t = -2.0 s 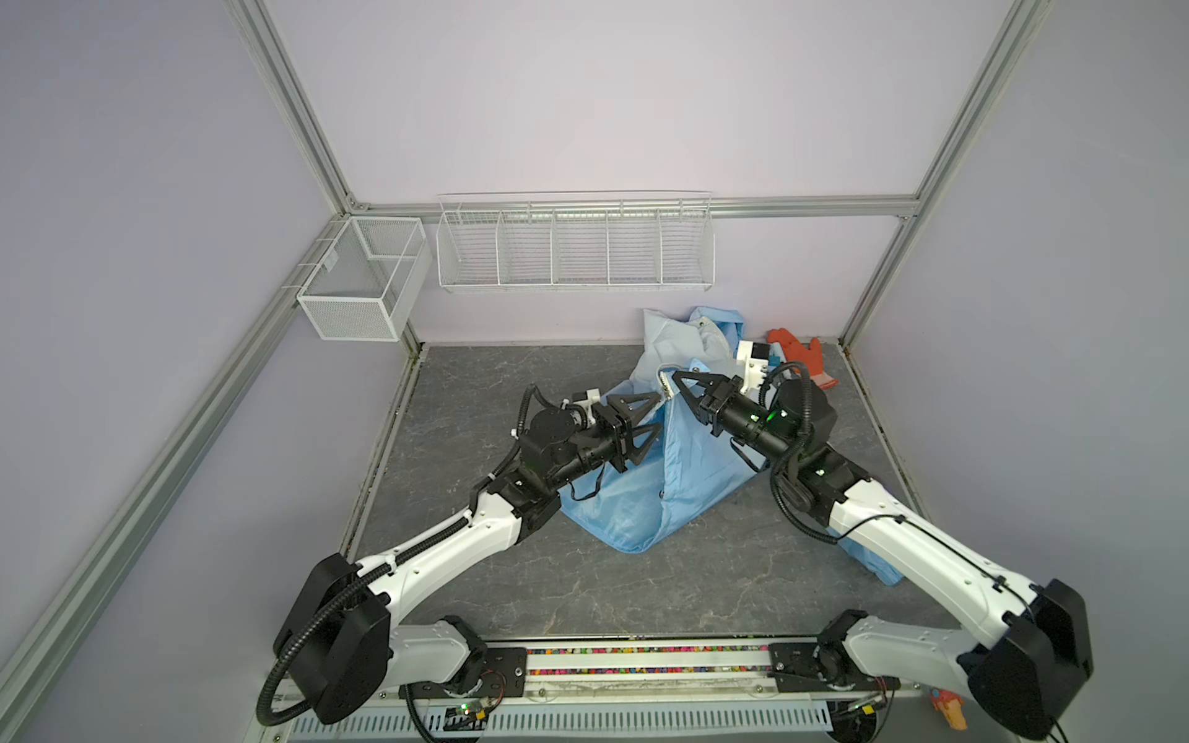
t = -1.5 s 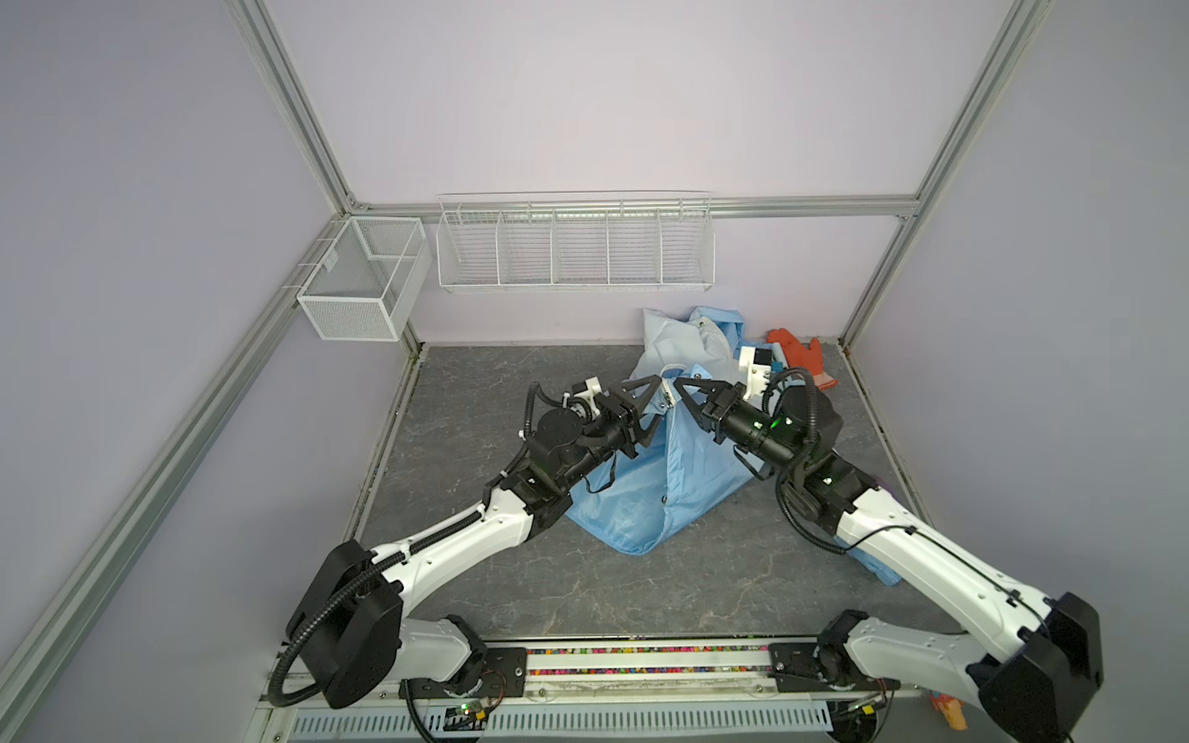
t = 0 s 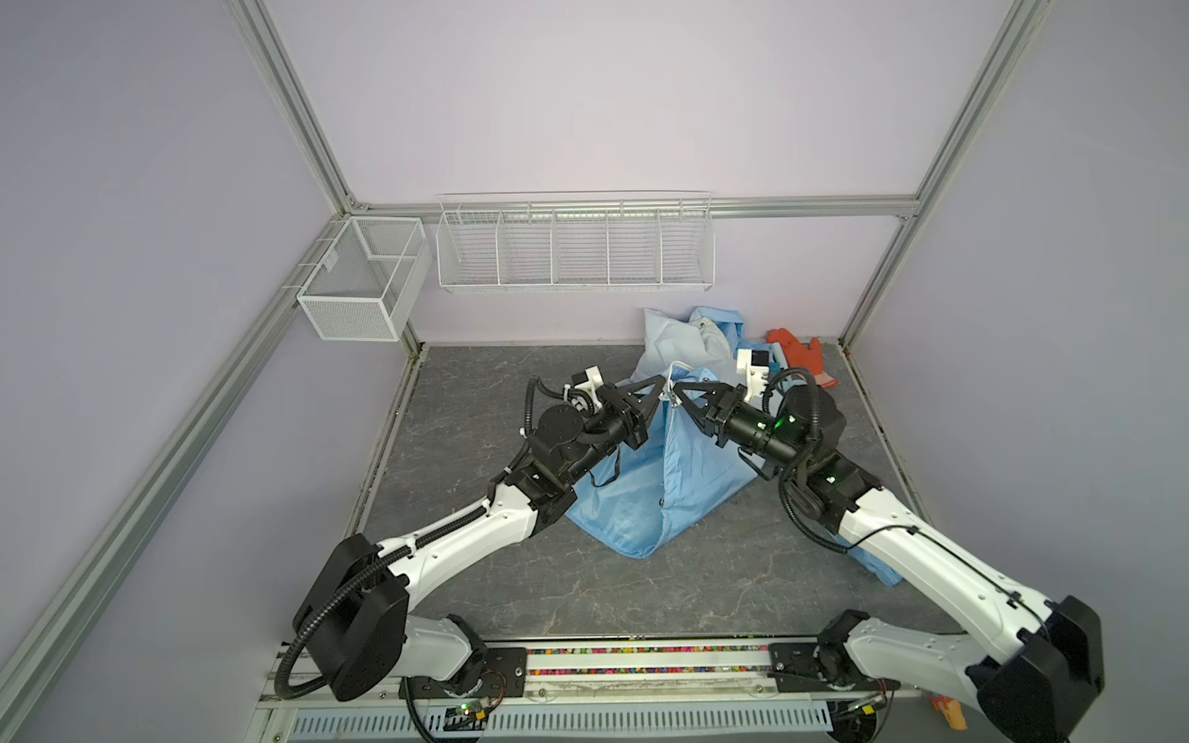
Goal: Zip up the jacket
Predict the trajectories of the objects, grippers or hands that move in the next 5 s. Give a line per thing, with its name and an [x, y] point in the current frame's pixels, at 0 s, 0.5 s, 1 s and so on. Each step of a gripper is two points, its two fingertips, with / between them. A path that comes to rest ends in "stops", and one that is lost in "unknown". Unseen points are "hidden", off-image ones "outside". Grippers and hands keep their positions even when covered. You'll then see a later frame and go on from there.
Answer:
robot's right gripper: [673, 387]/[674, 390] [676, 383]/[676, 384] [675, 370]/[675, 371] [677, 367]/[677, 368] [674, 385]/[675, 386] [671, 385]/[671, 387] [669, 373]/[669, 374] [667, 355]/[667, 356] [664, 377]/[664, 378] [659, 375]/[659, 376] [657, 360]/[657, 361]

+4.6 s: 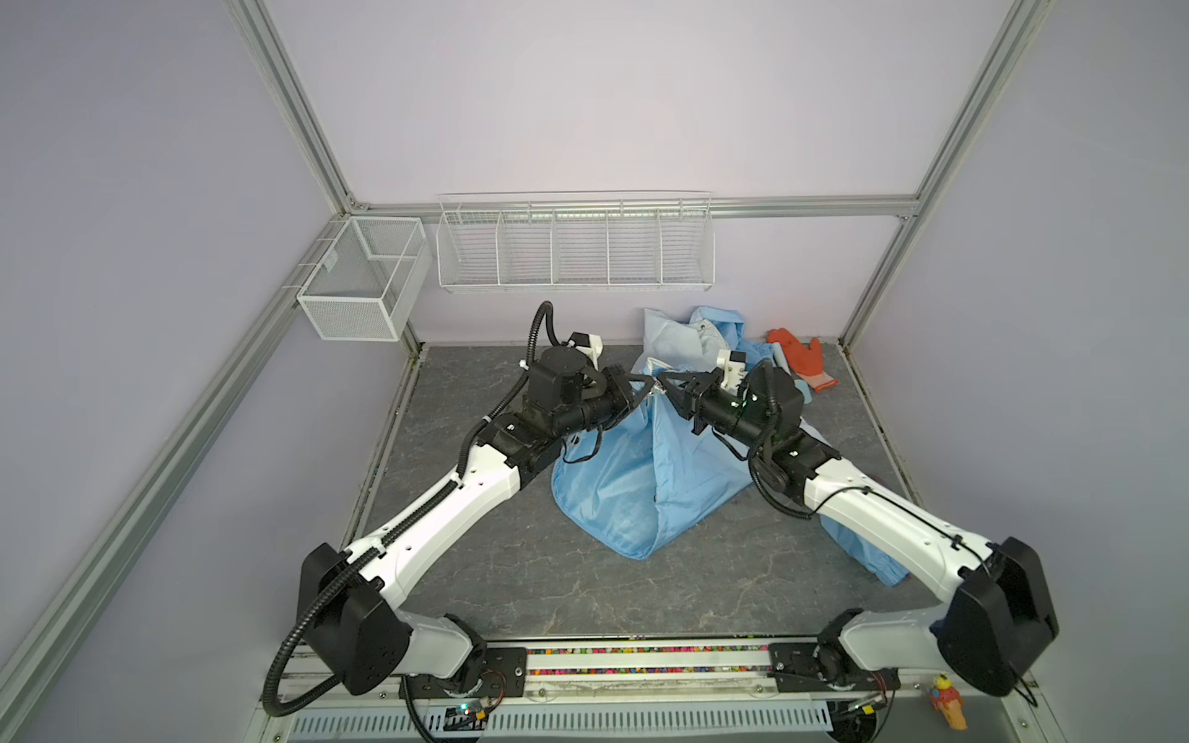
robot's left gripper: [654, 387]/[655, 386] [653, 375]/[654, 374] [651, 379]/[652, 378] [667, 387]/[668, 386] [659, 384]/[660, 383] [640, 414]/[640, 413] [606, 521]/[618, 505] [575, 460]/[589, 454] [624, 415]/[642, 419] [649, 423]/[668, 433] [672, 416]/[690, 429]
robot's right gripper: [659, 374]/[659, 375] [656, 358]/[656, 359] [656, 362]/[656, 363] [676, 377]/[676, 377] [681, 380]/[681, 381] [683, 381]/[684, 381] [675, 424]/[675, 425] [678, 417]/[679, 418] [684, 405]/[685, 406] stops

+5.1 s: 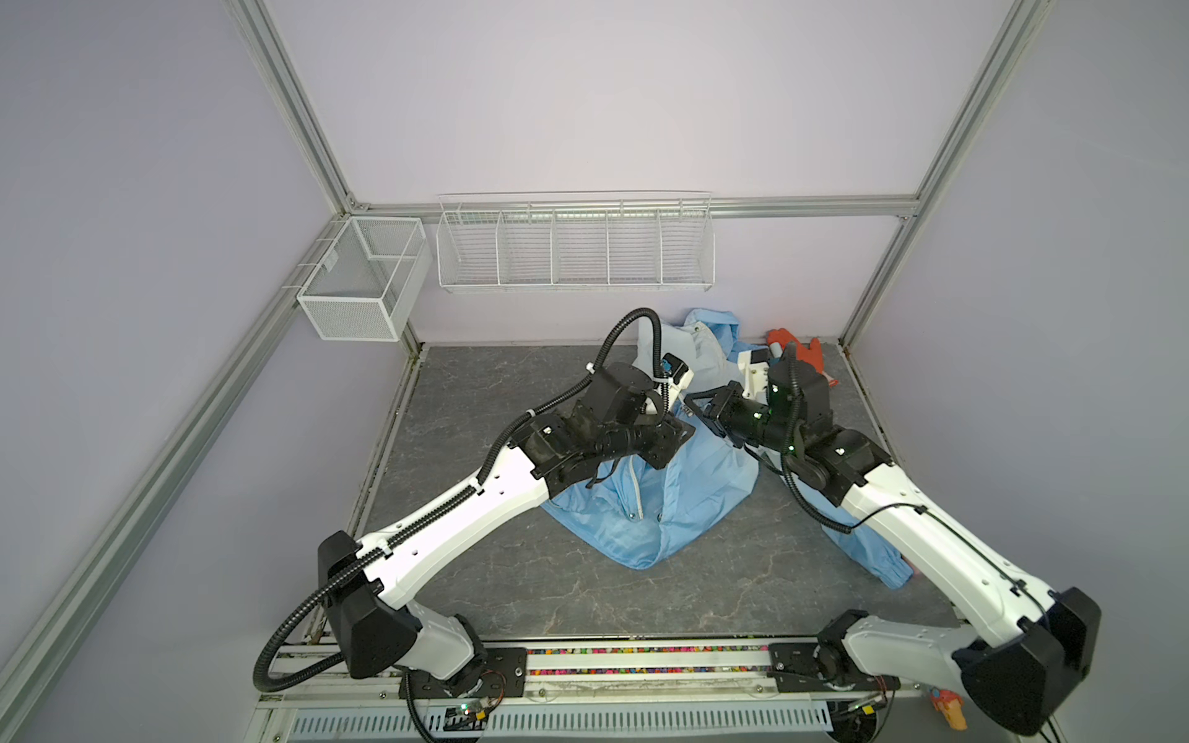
robot's left gripper: [674, 417]/[693, 431] [673, 410]/[690, 422] [678, 412]/[688, 419] [682, 415]/[684, 416] [639, 396]/[653, 397] [661, 416]/[665, 397] [681, 418]/[681, 399] [696, 375]/[696, 374] [693, 374]/[694, 373] [676, 360]/[677, 359] [664, 354]/[665, 354]
robot's right gripper: [685, 398]/[686, 399] [680, 398]/[681, 399] [679, 399]/[680, 400] [679, 399]/[680, 400] [681, 399]/[682, 400] [672, 417]/[673, 417] [677, 418]/[678, 418] [691, 420]/[700, 427] [698, 401]/[707, 413] [720, 400]/[728, 415] [675, 375]/[683, 391]

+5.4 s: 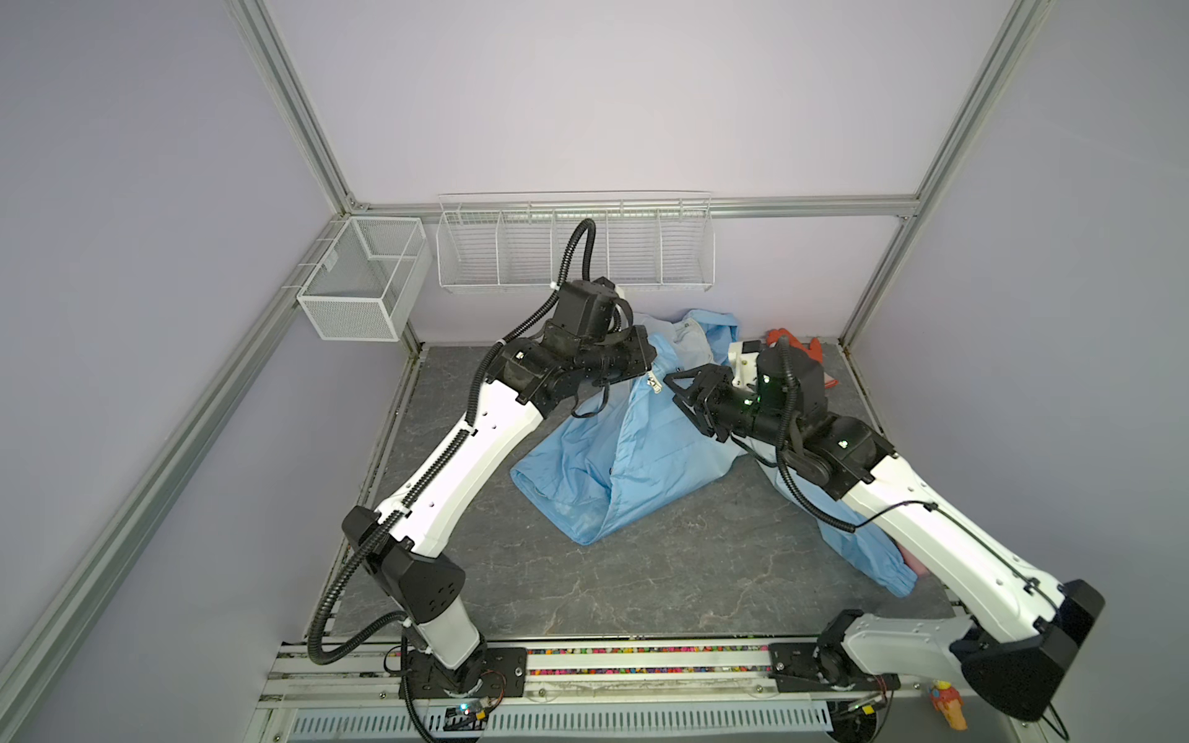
robot's right gripper: [665, 378]/[674, 396] [644, 368]/[653, 387] [637, 363]/[645, 384] [639, 366]/[646, 385] [642, 367]/[648, 384] [643, 373]/[648, 389] [644, 375]/[649, 388] [646, 378]/[651, 392] [644, 380]/[655, 406] [650, 372]/[661, 392] [648, 379]/[655, 386]

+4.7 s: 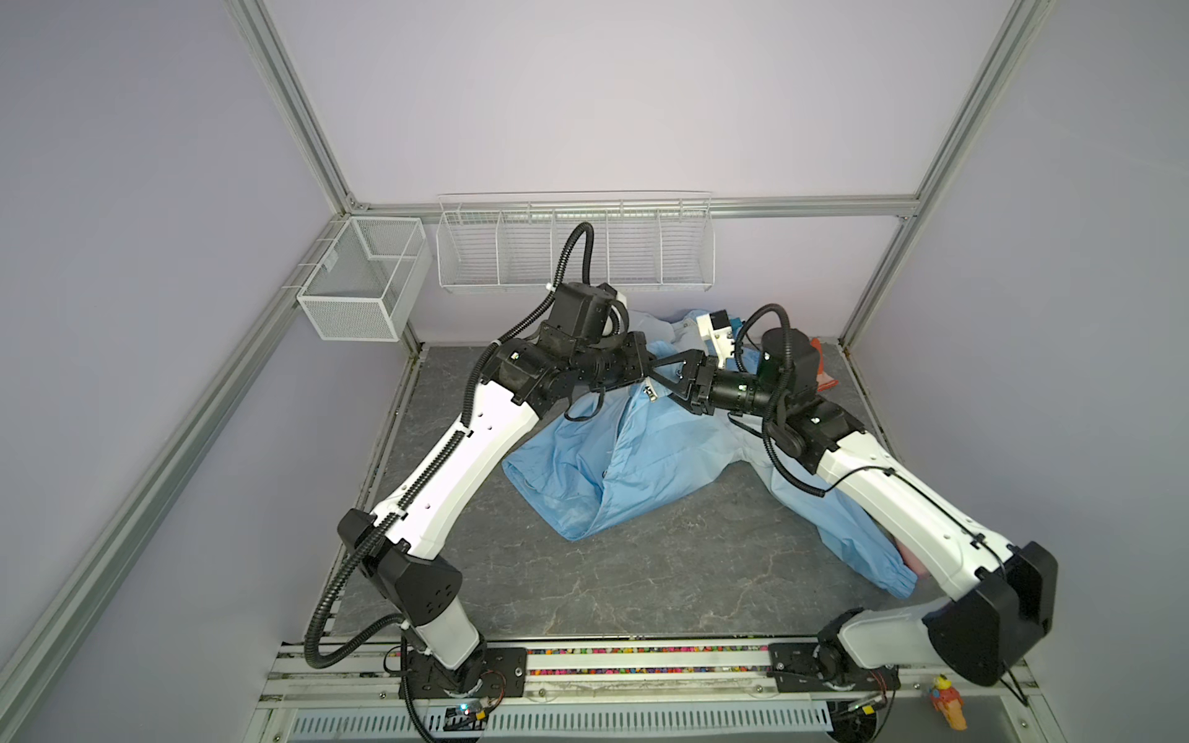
robot's left gripper: [656, 363]/[657, 362] [661, 369]/[663, 368] [662, 369]/[664, 368] [663, 368]/[664, 368] [663, 368]/[664, 368] [663, 368]/[664, 368] [662, 368]/[664, 368] [623, 365]/[633, 361] [577, 389]/[579, 387] [603, 531]/[616, 523] [599, 518]/[615, 510]
robot's right gripper: [643, 368]/[653, 382] [650, 387]/[655, 392] [649, 391]/[652, 395] [656, 383]/[658, 389] [655, 389]/[656, 393] [652, 389]/[653, 392] [651, 391]/[651, 392] [655, 395]/[656, 395] [708, 444]/[710, 445] [729, 481]/[731, 482] [729, 477]/[730, 478]

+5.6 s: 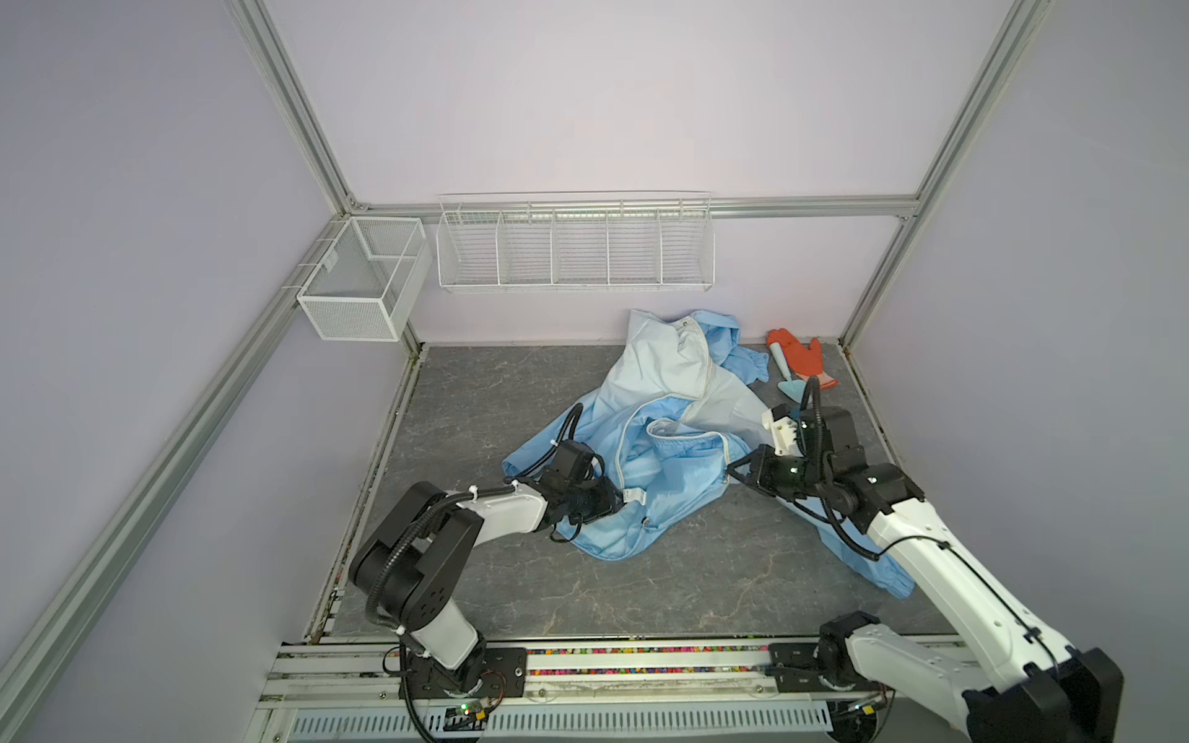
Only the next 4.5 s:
robot's left gripper: [612, 507]/[625, 502] [624, 505]/[625, 505] [621, 465]/[622, 465] [640, 486]/[641, 485] [633, 488]/[640, 483] [634, 480]/[635, 479] [618, 486]/[618, 485] [626, 409]/[627, 409] [632, 373]/[632, 372] [636, 344]/[636, 344]
robot's right gripper: [728, 469]/[730, 470] [727, 467]/[729, 468] [694, 470]/[697, 471] [648, 472]/[650, 473] [633, 480]/[635, 480] [630, 478]/[632, 478] [647, 472]/[649, 472] [663, 426]/[664, 426] [659, 390]/[660, 389] [659, 356]/[659, 356]

